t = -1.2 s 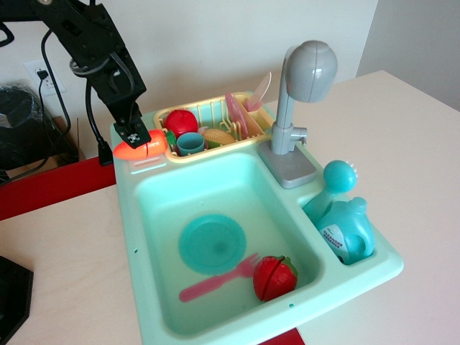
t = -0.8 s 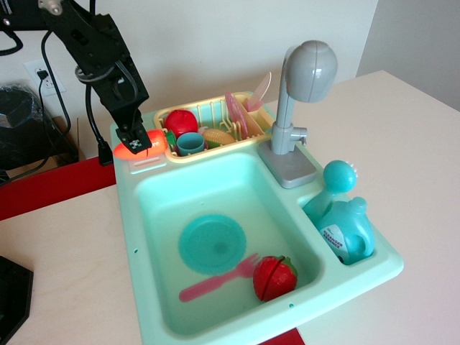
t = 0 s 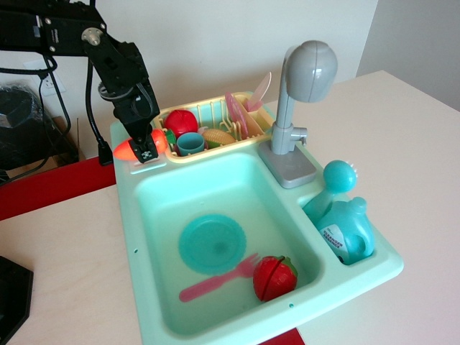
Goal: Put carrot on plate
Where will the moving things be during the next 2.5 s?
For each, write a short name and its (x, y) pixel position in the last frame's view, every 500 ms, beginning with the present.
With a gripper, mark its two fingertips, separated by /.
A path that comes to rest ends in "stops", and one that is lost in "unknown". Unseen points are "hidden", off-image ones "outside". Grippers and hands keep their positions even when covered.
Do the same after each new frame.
orange toy carrot: (144, 145) (146, 143) (147, 142) (169, 170) (203, 218) (218, 250)
black robot gripper: (148, 161)/(140, 139) (150, 161)/(142, 140) (151, 162)/(143, 141) (171, 194)/(164, 172) (204, 248)/(198, 224) (224, 286)/(216, 257)

